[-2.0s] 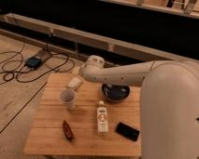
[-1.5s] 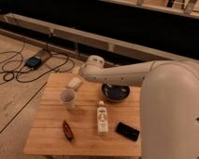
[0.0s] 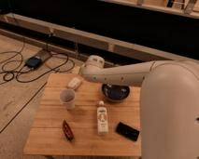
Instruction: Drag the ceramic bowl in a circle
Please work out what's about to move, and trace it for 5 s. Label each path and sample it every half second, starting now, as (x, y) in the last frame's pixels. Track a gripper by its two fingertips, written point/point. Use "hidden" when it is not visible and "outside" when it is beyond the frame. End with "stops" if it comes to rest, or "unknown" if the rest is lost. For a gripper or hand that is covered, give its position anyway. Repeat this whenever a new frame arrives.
dark ceramic bowl: (116, 90) (116, 90) (116, 90) (116, 90) (116, 90) (116, 90) (116, 90) (113, 89) (121, 88) (125, 86) (112, 85)
robot's right gripper: (92, 78)/(73, 75) (93, 79)/(74, 76) (107, 82)/(90, 78) (125, 83)/(107, 78) (130, 90)/(112, 84) (131, 97)/(114, 90) (128, 100)/(112, 94) (126, 96)/(121, 94) (134, 95)/(133, 95) (138, 92)/(137, 92) (124, 89)/(123, 88)

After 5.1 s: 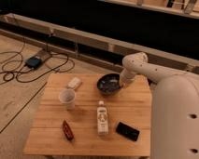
dark ceramic bowl: (110, 84) (116, 90) (122, 93) (129, 89) (123, 83) (114, 84) (113, 92) (124, 96) (132, 91) (123, 85) (113, 86)
robot's right gripper: (122, 89)/(121, 89) (124, 96)/(123, 95) (136, 99)/(135, 99) (142, 95)/(141, 95) (136, 88)/(135, 88) (125, 89)/(124, 89) (125, 96)/(124, 96) (139, 102)/(138, 102) (145, 97)/(144, 97) (133, 89)/(132, 88) (127, 93)/(125, 92)

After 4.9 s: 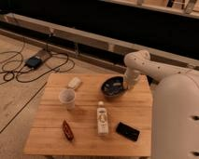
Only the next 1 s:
dark ceramic bowl: (114, 87) (109, 84) (113, 88)
robot's right gripper: (127, 92)/(126, 91) (126, 92)/(116, 87) (132, 97)/(116, 89)

